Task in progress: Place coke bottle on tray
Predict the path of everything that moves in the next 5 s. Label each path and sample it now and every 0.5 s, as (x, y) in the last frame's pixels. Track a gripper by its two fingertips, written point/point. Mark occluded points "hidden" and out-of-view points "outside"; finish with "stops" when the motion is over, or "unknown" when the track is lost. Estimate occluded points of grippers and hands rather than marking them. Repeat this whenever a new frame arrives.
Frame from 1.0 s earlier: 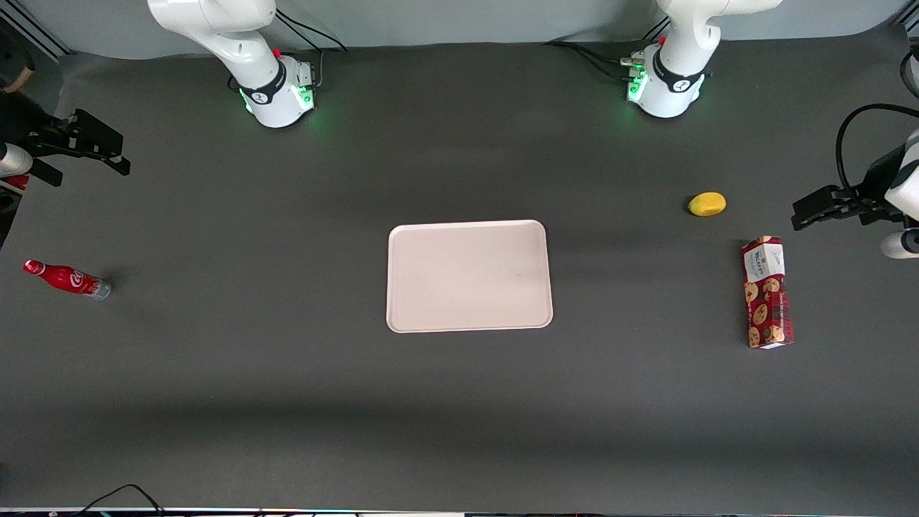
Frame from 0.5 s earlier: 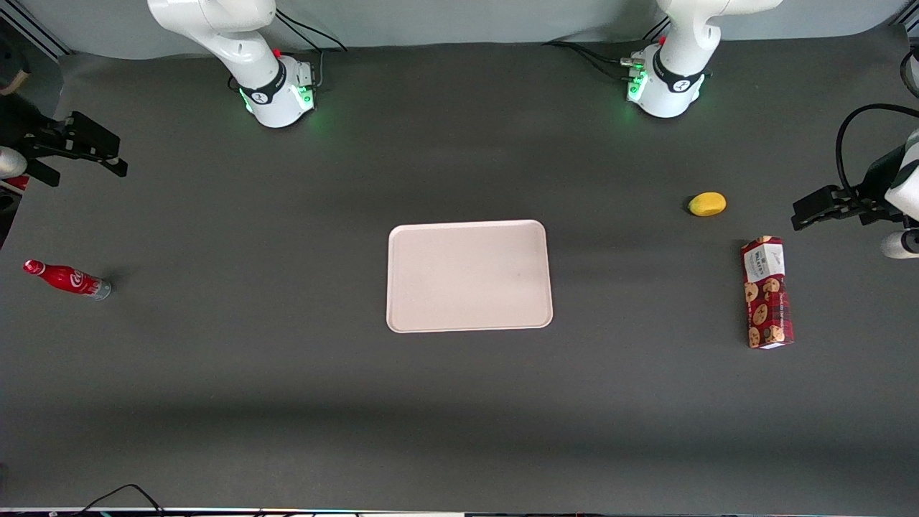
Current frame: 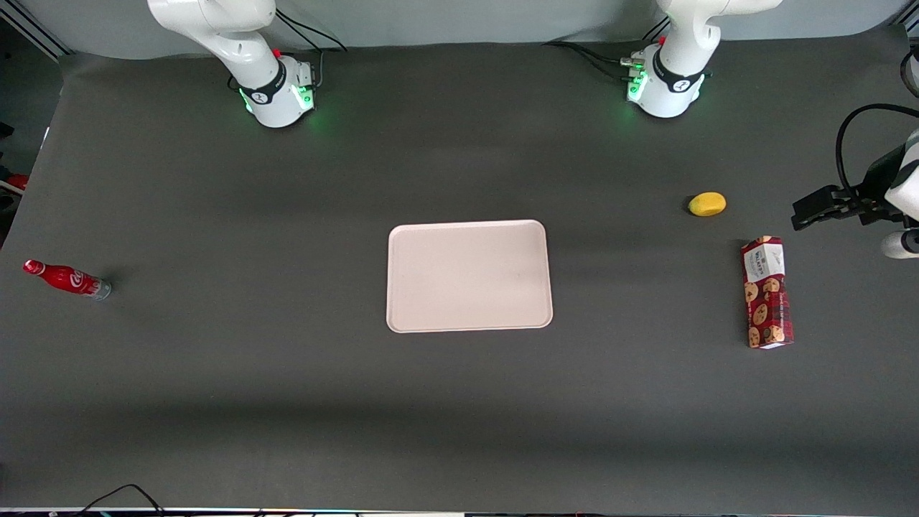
red coke bottle: (69, 280) (69, 280) (69, 280) (69, 280) (69, 280) (69, 280) (69, 280) (69, 280) (68, 280) (66, 281) (55, 257)
gripper: outside/(2, 164) outside outside/(24, 257) (0, 289)/(42, 261) (15, 292)/(55, 266) (23, 290)/(55, 269) (30, 282)/(57, 265) (32, 282)/(58, 265) (39, 282)/(54, 272) (39, 283)/(52, 274) (16, 262)/(31, 253)

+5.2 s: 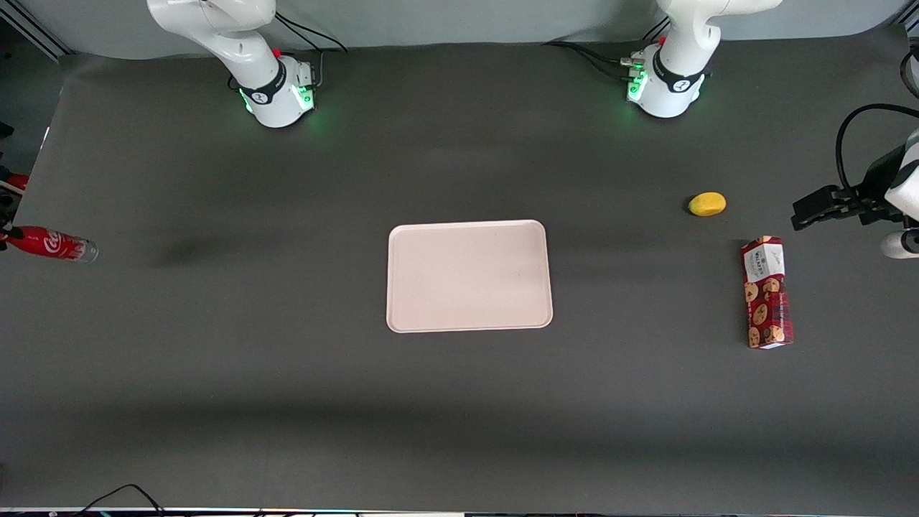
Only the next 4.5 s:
red coke bottle: (50, 244) (150, 180) (288, 159) (390, 219) (409, 257) (414, 270) stops
gripper: (8, 246)/(24, 237) (71, 159)/(90, 151) (264, 141)/(283, 140) (371, 216)/(387, 218) (393, 253)/(406, 256) (397, 265)/(410, 269) (378, 254)/(419, 268) (285, 193)/(343, 206) (85, 167)/(156, 171) (45, 185)/(108, 185)

